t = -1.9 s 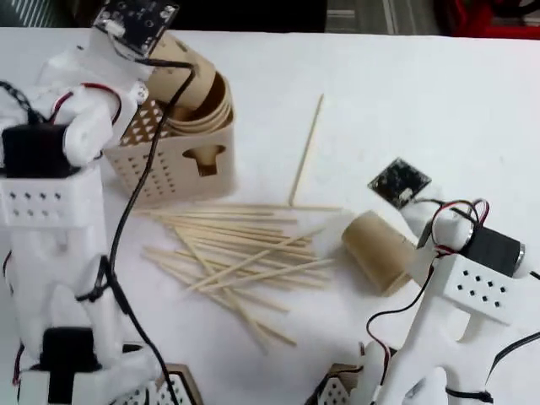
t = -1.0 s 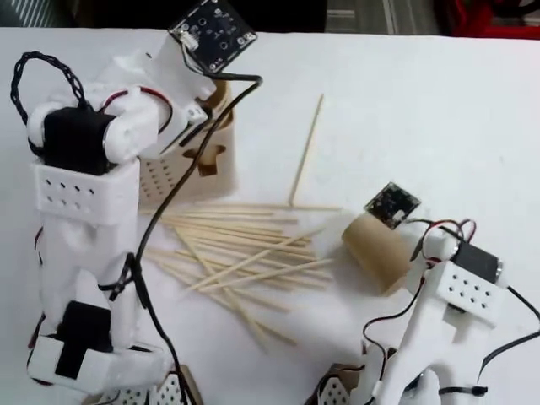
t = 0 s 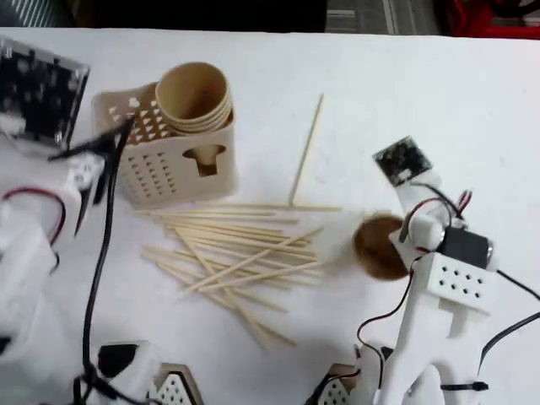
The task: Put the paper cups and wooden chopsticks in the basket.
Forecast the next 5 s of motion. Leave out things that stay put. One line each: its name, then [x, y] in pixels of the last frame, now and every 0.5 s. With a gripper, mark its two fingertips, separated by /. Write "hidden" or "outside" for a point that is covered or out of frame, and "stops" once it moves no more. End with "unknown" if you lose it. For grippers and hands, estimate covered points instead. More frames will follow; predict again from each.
brown paper cup: [383, 246] [373, 217] [332, 187] [276, 159] [245, 133] [213, 108] [187, 88] [191, 85] [188, 82] [167, 93] [186, 91]
left gripper: [118, 127]/[132, 120] [111, 202]/[121, 198] [112, 220]/[122, 218] [105, 227]/[114, 226] [108, 231]/[117, 230] [110, 235]/[120, 234] [112, 239]/[122, 237] stops
right gripper: [397, 245]/[408, 239] [394, 209]/[407, 202] [359, 170]/[371, 161] [306, 131]/[317, 122] [273, 110]/[284, 101] [240, 89]/[250, 81] [216, 74]/[225, 67] [215, 71]/[225, 65] [196, 61]/[208, 54] [171, 73]/[182, 65] [188, 65]/[225, 59]

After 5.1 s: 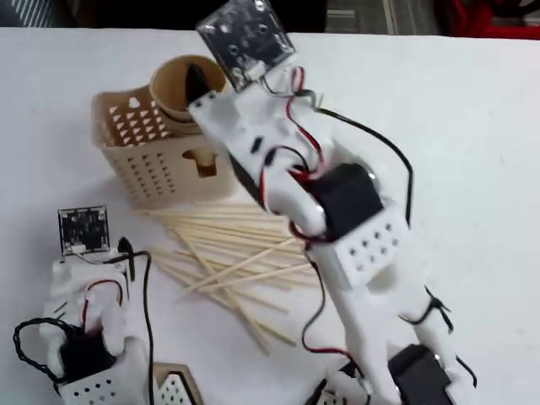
wooden chopstick: [222, 289] [222, 289] [222, 289] [222, 289] [224, 289] [227, 290] [221, 289] [220, 287] [219, 286] [211, 292] [174, 321]
wooden chopstick: [254, 260] [254, 260] [254, 260] [254, 260] [255, 257] [260, 251] [267, 250] [263, 251] [260, 255] [256, 255] [252, 243]
wooden chopstick: [270, 275] [270, 275] [270, 275] [270, 275] [269, 269] [266, 256] [266, 253] [265, 255] [263, 257] [261, 256] [260, 245]
wooden chopstick: [240, 235] [240, 235] [240, 235] [240, 235] [240, 235] [243, 238] [249, 240] [251, 240] [250, 241] [250, 242] [257, 239]
wooden chopstick: [250, 249] [250, 249] [250, 249] [250, 249] [248, 249] [244, 251] [242, 251] [241, 254] [238, 256] [235, 257] [228, 255]
right gripper: [192, 63]/[232, 57] [263, 150]/[294, 133] [278, 225]/[301, 197] [269, 273]/[287, 236] [257, 272]/[273, 236] [262, 265]/[274, 239] [278, 267]/[287, 249] [283, 271]/[291, 255] [275, 272]/[282, 257] [270, 271]/[277, 257] [280, 268]/[285, 257]

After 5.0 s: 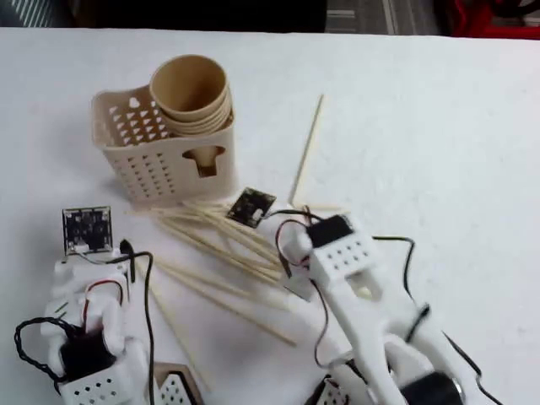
wooden chopstick: [251, 242] [256, 231] [263, 187] [244, 214] [247, 245] [262, 272] [260, 271] [253, 268] [241, 264] [229, 239] [197, 179]
wooden chopstick: [260, 245] [256, 235] [256, 234] [256, 234] [256, 233] [256, 231] [256, 231] [255, 233] stops
wooden chopstick: [257, 239] [274, 237] [289, 230] [284, 240] [284, 244] [285, 243] [285, 243] [285, 243] hidden hidden hidden
wooden chopstick: [228, 255] [228, 256] [228, 256] [228, 256] [227, 257] [226, 258] [226, 258] [226, 259] [226, 265] [226, 269] [226, 270]
right gripper: [280, 268]/[286, 257] [291, 264]/[297, 256] [295, 246]/[305, 236] [273, 263]/[283, 253] [265, 282]/[278, 263] [264, 296]/[284, 266] [253, 290]/[277, 256] [238, 284]/[259, 251] [240, 272]/[250, 257] [248, 261]/[254, 253] [233, 226]/[243, 219]

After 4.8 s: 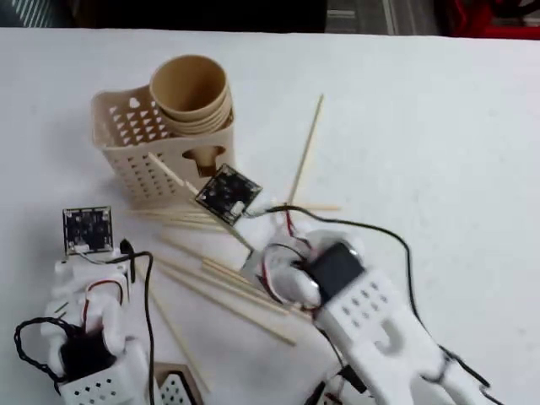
wooden chopstick: [213, 213] [173, 128] [131, 78] [116, 71] [120, 95] [123, 118] [127, 116] stops
wooden chopstick: [253, 236] hidden [253, 236] [253, 236] [253, 236] [253, 236] [253, 236] [253, 236] [258, 238] [262, 240] [241, 219]
wooden chopstick: hidden hidden [283, 245] [283, 245] [283, 245] [283, 245] hidden [283, 245] [280, 247] [277, 249] [262, 234]
right gripper: [251, 252]/[257, 245] [208, 187]/[220, 181] [135, 99]/[149, 93] [112, 75]/[130, 66] [121, 93]/[146, 78] [130, 111]/[163, 91] [202, 189]/[234, 165] [265, 246]/[287, 219] [272, 251]/[288, 230] [280, 256]/[288, 242] [275, 256]/[283, 243]

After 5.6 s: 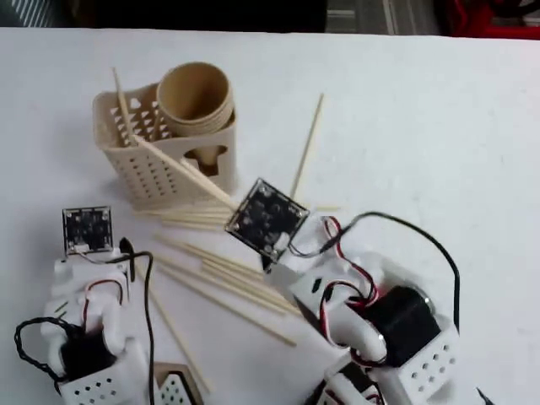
wooden chopstick: [207, 187] [165, 68] [118, 46] [102, 58] [107, 99] [115, 123] stops
wooden chopstick: [240, 211] [177, 93] [124, 66] [113, 88] [117, 118] [123, 132] stops
wooden chopstick: [224, 267] [224, 267] [224, 267] [224, 267] [224, 267] [224, 267] [224, 267] [229, 265] [242, 261] [253, 258] [259, 263]
right gripper: [265, 253]/[274, 241] [181, 116]/[194, 111] [114, 57]/[127, 53] [118, 84]/[139, 74] [160, 138]/[187, 123] [234, 225]/[260, 202] [265, 282]/[286, 252] [256, 288]/[272, 264] [261, 279]/[270, 265] [274, 276]/[281, 264] [283, 288]/[294, 272]

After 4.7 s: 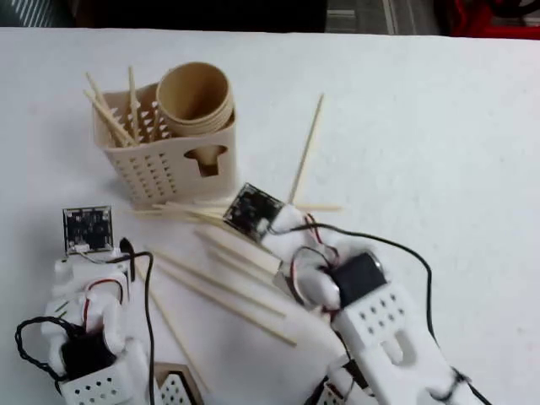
wooden chopstick: [257, 257] [259, 265] [256, 267] [254, 266] [253, 265] [247, 253] [240, 241] [182, 171] [120, 85] [115, 91] [131, 132]
right gripper: [278, 274]/[286, 263] [284, 293]/[296, 275] [277, 300]/[294, 273] [270, 289]/[282, 271] [263, 279]/[271, 269] [265, 276]/[273, 265] [267, 272]/[274, 261] [212, 214]/[223, 203] [134, 120]/[146, 112] [133, 103]/[143, 96] [164, 122]/[174, 115]

